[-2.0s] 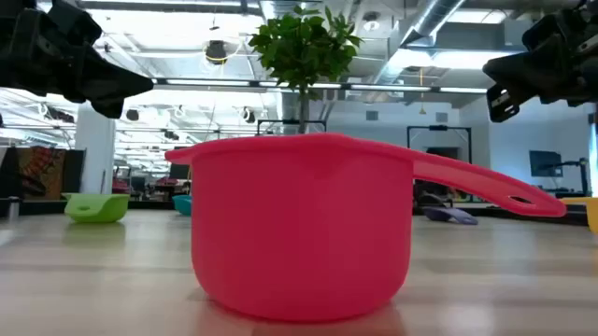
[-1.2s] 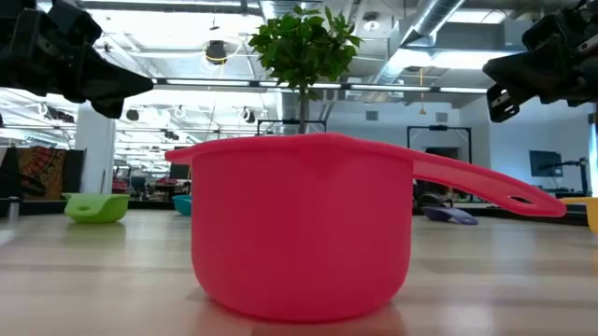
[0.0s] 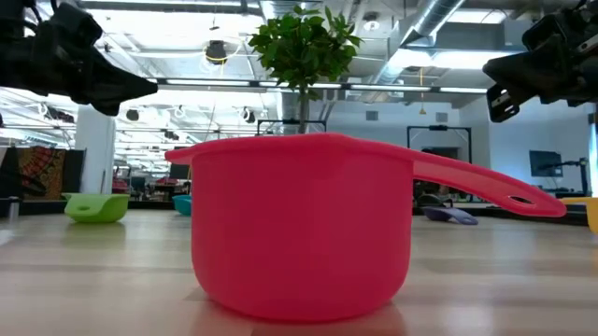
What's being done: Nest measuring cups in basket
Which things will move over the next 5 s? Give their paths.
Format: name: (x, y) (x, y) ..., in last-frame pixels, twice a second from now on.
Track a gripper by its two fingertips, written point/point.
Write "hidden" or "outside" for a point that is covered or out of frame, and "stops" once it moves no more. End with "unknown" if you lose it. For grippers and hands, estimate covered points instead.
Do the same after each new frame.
robot's left gripper: (155, 88)/(155, 88) (159, 84)/(159, 84) (164, 81)/(164, 81) (169, 33)/(169, 33) (145, 52)/(144, 47) (138, 79)/(137, 62) (171, 21)/outside (81, 0)/outside outside outside outside
robot's right gripper: (484, 78)/(479, 83) (475, 85)/(471, 88) (457, 70)/(456, 76) (453, 92)/(453, 98) (412, 62)/(413, 69) (325, 34)/(333, 54) outside/(279, 7) outside/(151, 0) (30, 9)/(89, 60) (140, 59)/(185, 95) (253, 100)/(276, 126)

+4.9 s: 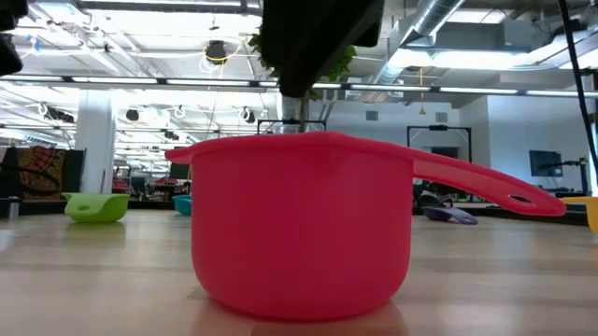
red measuring cup: (318, 220) (318, 220) (316, 219) (315, 218) (314, 217) (281, 212) (248, 208) (145, 127) (26, 27) hidden hidden
robot's right gripper: (255, 100)/(277, 126) (239, 106)/(268, 130) (283, 181)/(307, 191) (274, 179)/(296, 187) (262, 173)/(292, 183) (267, 195)/(292, 199) (251, 240)/(265, 239) (99, 148)/(110, 154) outside outside outside

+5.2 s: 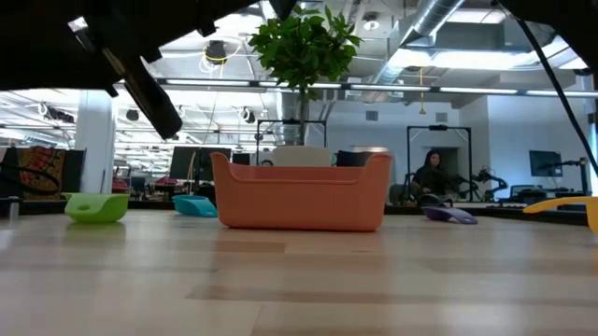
red measuring cup: hidden (0, 67) hidden hidden hidden hidden hidden hidden hidden (4, 169) (7, 176)
robot's right gripper: outside outside outside outside outside outside (50, 130)/(91, 155) (28, 158)/(79, 184) (24, 157)/(76, 183) (6, 223)/(65, 244) outside/(3, 220)

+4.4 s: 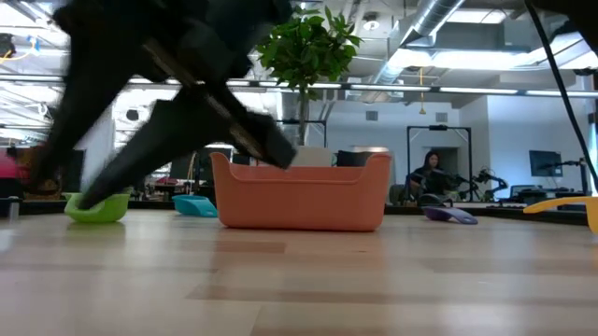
red measuring cup: (4, 168) (7, 175) (10, 182) stops
robot's left gripper: outside outside outside outside outside (176, 22)/(176, 21) (181, 49)/(181, 28) (175, 57)/(174, 34) (167, 53)/(164, 28) (162, 60)/(159, 36) (137, 81)/(137, 59)
robot's right gripper: (21, 212)/(75, 232) outside/(10, 222) outside (11, 79)/(66, 123) outside (433, 49)/(431, 58) outside outside outside outside (555, 151)/(558, 152)

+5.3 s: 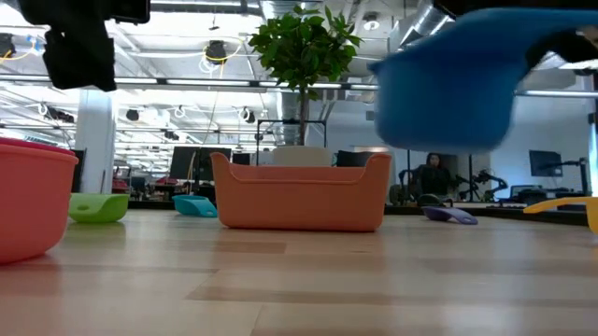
blue measuring cup: (458, 84) (324, 35) (222, 2) hidden hidden hidden (85, 20) (20, 37) (18, 56) (14, 75) (3, 86)
robot's left gripper: (113, 85)/(110, 63) (94, 53)/(87, 24) (88, 25)/outside (76, 27)/outside (78, 37)/(67, 9) (93, 41)/(83, 17) (100, 46)/(94, 23) stops
robot's right gripper: (463, 122)/(464, 122) (322, 53)/(325, 55) (259, 13)/(262, 15) outside outside outside (131, 45)/(132, 46) (45, 59)/(47, 60) (63, 83)/(66, 85) (57, 81)/(61, 85) (0, 104)/(7, 109)

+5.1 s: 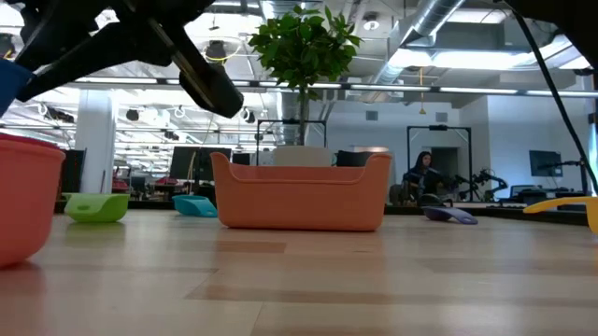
blue measuring cup: (2, 84) (3, 93) (3, 123) (2, 149) stops
robot's left gripper: (100, 49)/(96, 27) (102, 49)/(98, 28) (101, 50)/(97, 29) (99, 51)/(96, 30) (104, 52)/(103, 30) (120, 53)/(120, 33) (127, 69)/(129, 52) (128, 65)/(129, 47) (143, 65)/(148, 50) stops
robot's right gripper: outside/(6, 106) (1, 106)/(16, 116) (32, 128)/(80, 158) (176, 68)/(217, 93) (337, 97)/(357, 99) (334, 36)/(356, 53) outside (436, 69)/(439, 71) (564, 131)/(596, 136) (588, 181)/outside outside

